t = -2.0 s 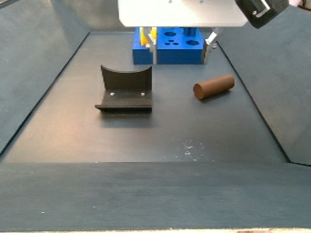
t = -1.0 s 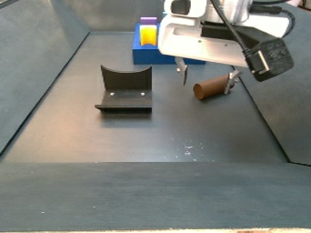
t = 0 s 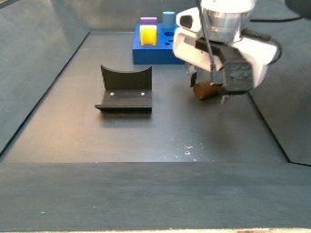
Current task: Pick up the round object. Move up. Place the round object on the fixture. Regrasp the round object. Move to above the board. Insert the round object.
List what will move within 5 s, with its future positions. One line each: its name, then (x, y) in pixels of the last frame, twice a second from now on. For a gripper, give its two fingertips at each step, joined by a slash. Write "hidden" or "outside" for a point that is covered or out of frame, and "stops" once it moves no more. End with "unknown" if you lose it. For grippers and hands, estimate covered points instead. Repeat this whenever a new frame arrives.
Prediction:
brown cylinder: (214, 87) (214, 87) (217, 90) (219, 91) (220, 86) (223, 75) (227, 60) (230, 44) (233, 26) (220, 23) (203, 23)
gripper: (193, 87)/(220, 102) (197, 86)/(220, 103) (207, 92)/(217, 99) (208, 92)/(219, 100) (207, 91)/(218, 98) (210, 78)/(221, 85) (213, 64)/(225, 72) (218, 46)/(231, 53) (224, 24)/(238, 30) (210, 27)/(226, 32) (190, 30)/(208, 34)

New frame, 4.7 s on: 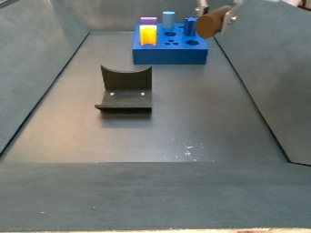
brown cylinder: (215, 22) (195, 24) (178, 24) (162, 22) (147, 20) (133, 19) (126, 38) (125, 61) hidden hidden (124, 82)
gripper: (201, 28)/(218, 33) (183, 31)/(200, 35) (165, 33)/(183, 35) (150, 31)/(170, 32) (136, 30)/(156, 30) (122, 30)/(142, 29) (115, 41)/(135, 40) (117, 72)/(134, 72) (117, 91)/(133, 90) (105, 84)/(141, 83) (101, 62)/(140, 61)

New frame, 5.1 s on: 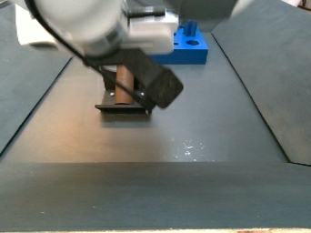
gripper: (100, 57)/(140, 56) (99, 30)/(140, 28) (102, 7)/(142, 3) (103, 8)/(142, 3) (103, 10)/(143, 4) (103, 11)/(143, 4) (102, 12)/(143, 5) (102, 11)/(143, 6) (101, 9)/(144, 6) (101, 7)/(144, 5) (101, 5)/(145, 4)

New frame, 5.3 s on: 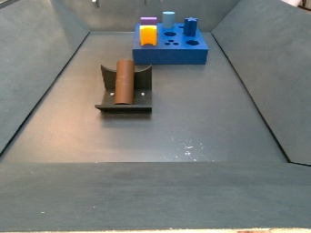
brown cylinder: (124, 82) (124, 82) (124, 82) (124, 82) (126, 82) (116, 62) (102, 36) hidden hidden hidden hidden
gripper: (101, 5)/(145, 3) (106, 30)/(147, 27) (110, 56)/(148, 52) (111, 75)/(147, 72) (111, 79)/(145, 76) (110, 60)/(126, 59) (91, 20)/(108, 18) outside outside outside outside

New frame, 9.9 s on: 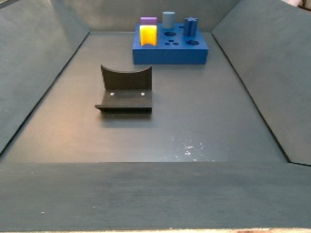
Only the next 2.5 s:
brown cylinder: hidden hidden (172, 0) (170, 0) (168, 13) (168, 18)
gripper: outside outside outside outside (162, 9)/(173, 8) (163, 12)/(174, 12)

